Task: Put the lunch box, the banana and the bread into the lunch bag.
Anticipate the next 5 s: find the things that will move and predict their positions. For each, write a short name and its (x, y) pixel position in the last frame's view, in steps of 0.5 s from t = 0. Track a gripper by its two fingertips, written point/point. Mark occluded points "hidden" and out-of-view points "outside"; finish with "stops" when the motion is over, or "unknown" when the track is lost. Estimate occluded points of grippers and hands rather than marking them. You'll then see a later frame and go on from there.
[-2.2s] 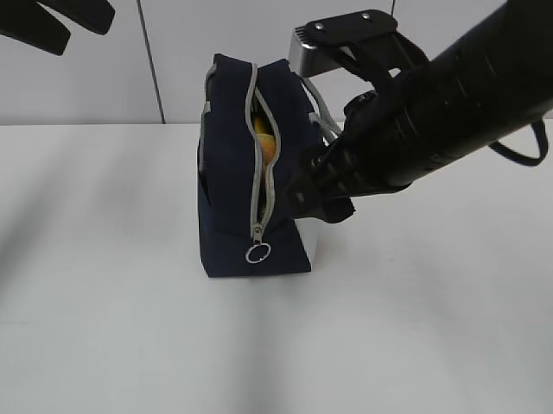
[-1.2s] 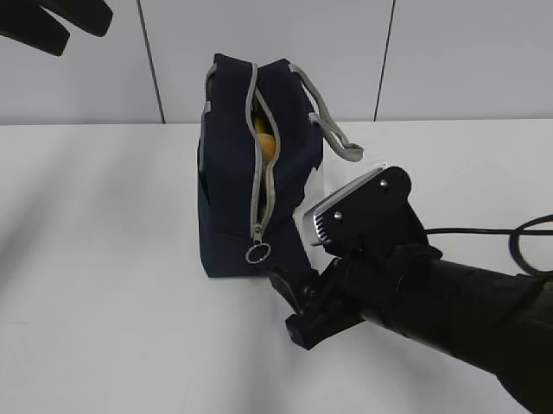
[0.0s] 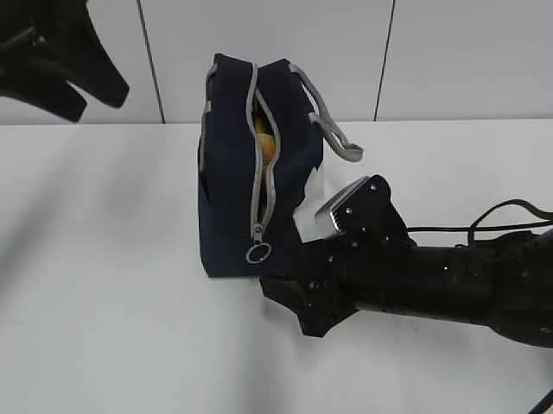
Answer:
robot's left gripper: (87, 112)/(121, 100) (126, 174)/(157, 161) stops
robot's right gripper: (265, 290)/(290, 260) (253, 281)/(278, 252) (243, 286)/(266, 256) (261, 307)/(283, 275) (244, 300)/(265, 267) (239, 286)/(262, 255) (235, 283)/(258, 252) (234, 274)/(255, 247) (252, 259)/(260, 250) (257, 261)/(263, 255) (260, 264)/(265, 258)

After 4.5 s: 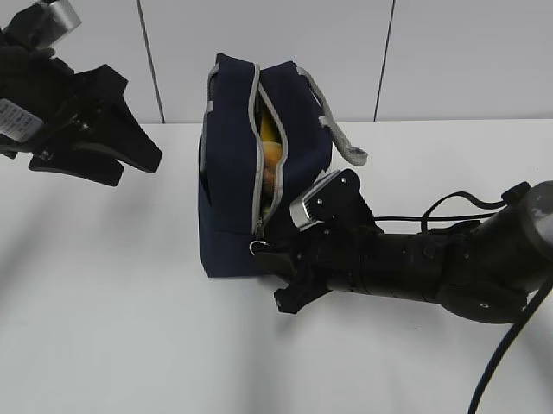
navy lunch bag: (260, 167) (260, 167) (260, 167) (260, 167) (260, 167) (261, 167) (260, 165) (259, 163) (258, 159) (257, 154) (256, 160)
robot's left gripper: (127, 175)/(157, 163) (127, 175)/(157, 163) (127, 175)/(157, 163) (127, 175)/(157, 163) (127, 175)/(157, 163) (127, 176)/(157, 165) (127, 177)/(157, 165) (137, 163)/(165, 152) (140, 148)/(167, 144) (154, 130)/(178, 127) (182, 138)/(203, 135)
robot's right gripper: (257, 261)/(263, 255) (260, 264)/(265, 258) (258, 264)/(258, 264) (260, 265)/(260, 265) (255, 253)/(255, 253) (258, 234)/(258, 234) (260, 195)/(260, 195) (251, 155)/(251, 155) (252, 107)/(252, 107) (260, 72)/(260, 72) (254, 87)/(254, 87)

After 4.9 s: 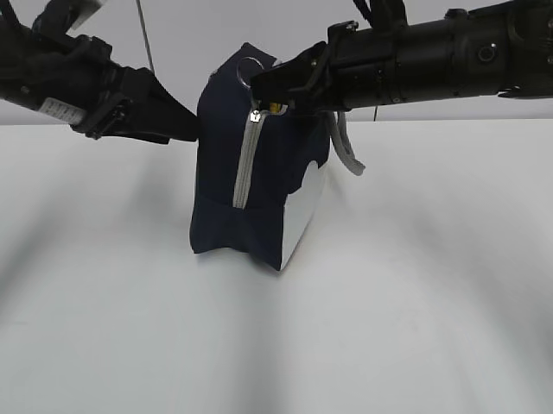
navy lunch bag: (257, 160) (255, 160) (255, 160) (256, 156) (257, 152) (252, 157) (245, 166) (238, 167) (234, 166) (230, 164) (226, 165)
robot's left gripper: (177, 134)/(199, 131) (197, 141)/(214, 143) (207, 138)/(217, 139) (213, 140)/(214, 140) (217, 142)/(217, 142) (217, 156)/(217, 156) (195, 157)/(195, 157) (190, 156)/(190, 156) (189, 160)/(189, 160) (187, 161)/(187, 161) (174, 160)/(174, 160)
robot's right gripper: (254, 88)/(254, 88) (253, 85)/(253, 85) (253, 85)/(253, 85) (247, 79)/(247, 79) (246, 50)/(246, 50) (252, 25)/(252, 25) (247, 40)/(247, 40) (235, 31)/(235, 31) (224, 15)/(224, 15) (227, 19)/(227, 19) (221, 12)/(221, 12)

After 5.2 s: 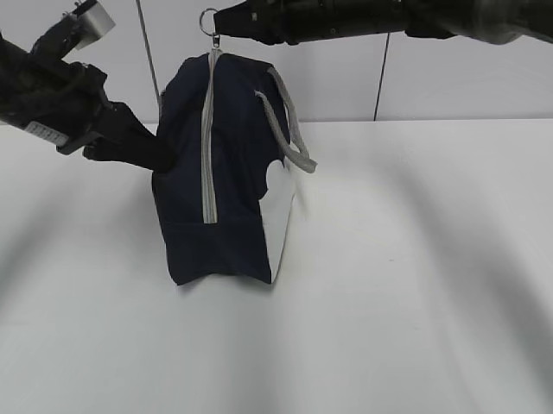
navy lunch bag: (225, 166) (225, 172) (223, 173) (224, 177) (224, 182) stops
robot's left gripper: (172, 163)/(172, 163) (169, 170)/(169, 170) (168, 171)/(168, 171) (167, 171)/(168, 171) (154, 159)/(163, 159) (107, 51)/(125, 39) (173, 60)/(190, 47) (187, 71)/(204, 59) (200, 79)/(211, 71) (208, 78)/(208, 77) (208, 70)/(208, 70)
robot's right gripper: (222, 23)/(222, 23) (237, 41)/(237, 41) (244, 41)/(244, 41) (247, 60)/(247, 60) (240, 56)/(240, 56) (238, 61)/(238, 61) (238, 61)/(238, 61) (238, 61)/(238, 61) (238, 61)/(238, 61) (240, 59)/(240, 59) (244, 55)/(244, 55)

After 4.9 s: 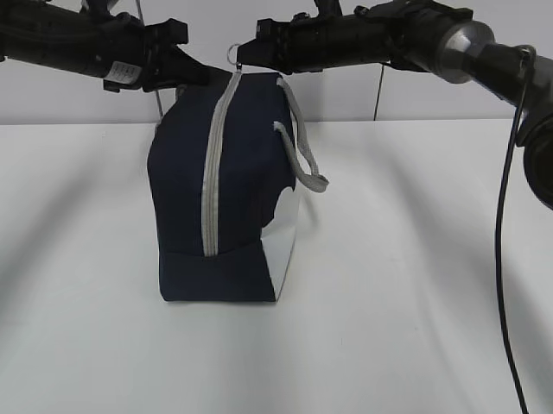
robot's left gripper: (209, 76)/(209, 76) (211, 70)/(212, 69) (212, 71)/(213, 71) (212, 73)/(213, 73) (213, 74)/(213, 73) (186, 61)/(205, 46) (135, 56)/(160, 41) (54, 32)/(84, 14) outside outside outside
robot's right gripper: (243, 55)/(243, 55) (246, 57)/(246, 57) (246, 82)/(246, 82) (246, 98)/(246, 98) (247, 100)/(247, 100) (249, 68)/(273, 79) (264, 25)/(292, 33) (278, 27)/(317, 20) (319, 118)/(360, 88) (375, 192)/(416, 162) (409, 230)/(453, 194)

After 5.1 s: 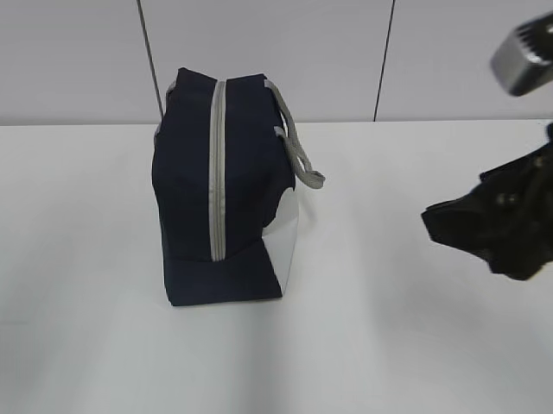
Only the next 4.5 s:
robot's right gripper: (431, 228)/(478, 190) outside outside stops

